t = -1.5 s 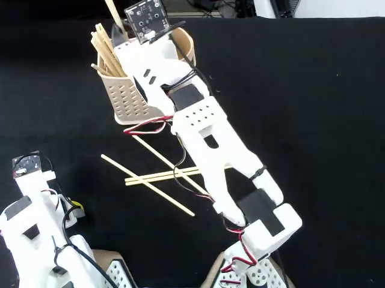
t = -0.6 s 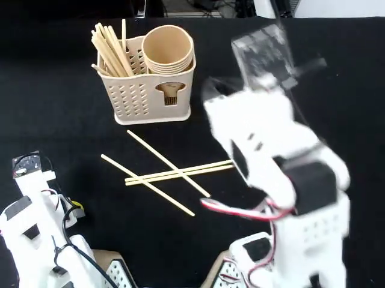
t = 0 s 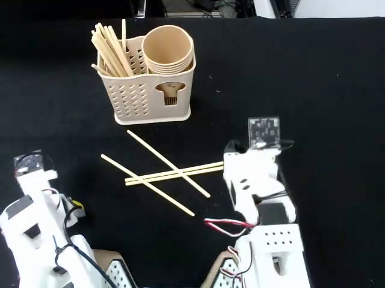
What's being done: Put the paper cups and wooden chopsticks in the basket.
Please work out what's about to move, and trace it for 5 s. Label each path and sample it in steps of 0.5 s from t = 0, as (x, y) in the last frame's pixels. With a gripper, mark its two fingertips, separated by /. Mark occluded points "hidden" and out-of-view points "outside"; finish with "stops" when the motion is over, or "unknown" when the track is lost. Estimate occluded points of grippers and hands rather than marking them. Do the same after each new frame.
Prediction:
left gripper: (65, 221)/(85, 215) (82, 200)/(108, 201) (99, 179)/(131, 187) (103, 167)/(129, 182) (105, 177)/(127, 192) (112, 185)/(129, 201) (140, 183)/(151, 204) (161, 182)/(169, 207) (158, 182)/(167, 209) (156, 182)/(164, 209) (155, 184)/(163, 208)
right gripper: (229, 143)/(238, 141) (245, 141)/(254, 139) (262, 139)/(269, 137) (262, 139)/(269, 137) (262, 139)/(269, 137) (265, 140)/(273, 138) (281, 144)/(289, 142) (294, 147)/(302, 145) stops

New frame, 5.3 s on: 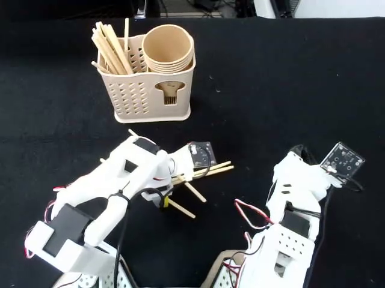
wooden chopstick: (167, 166) (167, 166) (167, 164) (165, 163) (170, 159) (173, 157) (173, 157) (174, 149) (174, 145) (173, 141) (171, 142)
wooden chopstick: (148, 188) (149, 186) (150, 183) (148, 182) (144, 180) stops
left gripper: (155, 185)/(163, 208) (154, 183)/(161, 200) (154, 181)/(159, 193) (154, 180)/(158, 189) (150, 176)/(154, 185) (146, 172)/(151, 180) (165, 155)/(179, 169) (173, 146)/(196, 156) (169, 142)/(192, 150) (163, 139)/(187, 146) (158, 142)/(182, 149)
right gripper: (294, 147)/(302, 145) (293, 147)/(301, 145) (293, 146)/(301, 145) (293, 146)/(301, 144) (294, 146)/(301, 144) (292, 145)/(300, 143) (298, 148)/(306, 146) (304, 150)/(312, 149) (304, 150)/(312, 149) (302, 149)/(310, 148) (301, 149)/(309, 147)

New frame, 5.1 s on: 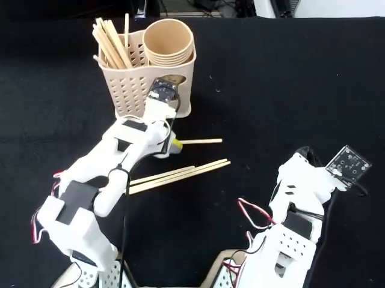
wooden chopstick: (171, 143) (166, 154) (165, 154) (166, 154) (167, 154) (167, 155) (166, 156) (164, 157) (164, 157) (162, 159) (160, 162)
left gripper: (158, 143)/(181, 150) (152, 155)/(170, 174) (151, 152)/(165, 172) (150, 156)/(163, 178) (153, 158)/(163, 176) (156, 161)/(163, 173) (156, 163)/(163, 176) (150, 161)/(156, 173) (148, 163)/(154, 173) (147, 165)/(153, 176) (145, 167)/(151, 179)

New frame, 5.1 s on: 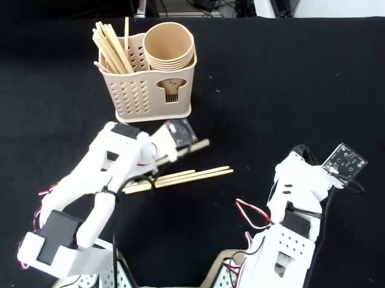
wooden chopstick: (159, 162) (159, 169) (159, 176) (164, 181) (170, 186) (161, 163) (129, 98) (90, 47) (99, 33) (119, 33) (124, 38)
wooden chopstick: (179, 182) (180, 181) (181, 180) (185, 182) (191, 184) (180, 155) (143, 78) (85, 30) (90, 20) (114, 23) (121, 34)
left gripper: (145, 167)/(151, 180) (144, 173)/(149, 186) (142, 179)/(148, 191) (145, 185)/(150, 196) (149, 192)/(153, 200) (141, 174)/(145, 179) (115, 117)/(121, 121) (85, 60)/(94, 57) (93, 29)/(102, 24) (113, 28)/(123, 24) (115, 46)/(130, 43)

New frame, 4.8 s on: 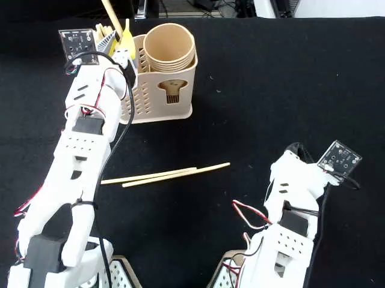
wooden chopstick: (121, 34) (129, 45) (137, 57) stops
wooden chopstick: (142, 177) (142, 177) (142, 177) (142, 177) (142, 177) (142, 178) (145, 179) (145, 182) (138, 132) (98, 65) (108, 47)
wooden chopstick: (176, 175) (176, 175) (176, 175) (176, 175) (176, 175) (177, 175) (178, 171) (178, 172) (169, 118) (89, 41) (97, 23)
wooden chopstick: (118, 28) (125, 43) (133, 58) stops
left gripper: (115, 31)/(128, 26) (116, 69)/(133, 68) (117, 108)/(138, 110) (129, 171)/(143, 192) (130, 173)/(143, 196) (130, 175)/(142, 194) (136, 178)/(143, 191) (137, 185)/(140, 193) (133, 130)/(138, 136) (87, 52)/(100, 51) (97, 30)/(110, 27)
right gripper: (291, 145)/(299, 143) (288, 144)/(296, 142) (284, 143)/(292, 141) (284, 143)/(292, 141) (284, 143)/(292, 141) (284, 143)/(292, 141) (284, 143)/(292, 141) (284, 143)/(292, 141) (284, 143)/(292, 141) (284, 143)/(292, 141) (277, 141)/(285, 139)

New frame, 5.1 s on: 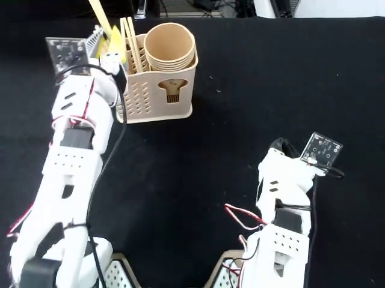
wooden chopstick: (113, 46) (114, 47) (122, 61) (124, 64) stops
wooden chopstick: (104, 22) (109, 35) (125, 56) (128, 61) stops
left gripper: (102, 28)/(115, 25) (109, 38)/(122, 34) (107, 37)/(121, 35) (61, 29)/(77, 25) (42, 111)/(57, 107) (48, 179)/(60, 176) (71, 191)/(82, 189) (83, 198)/(92, 198) (84, 202)/(93, 202) stops
right gripper: (275, 141)/(283, 139) (275, 141)/(283, 139) (275, 141)/(283, 139) (275, 141)/(283, 139) (277, 138)/(285, 136) (260, 138)/(269, 136) (226, 146)/(235, 144) (228, 166)/(236, 164) (224, 185)/(232, 182) (225, 188)/(233, 186) (225, 188)/(233, 187)

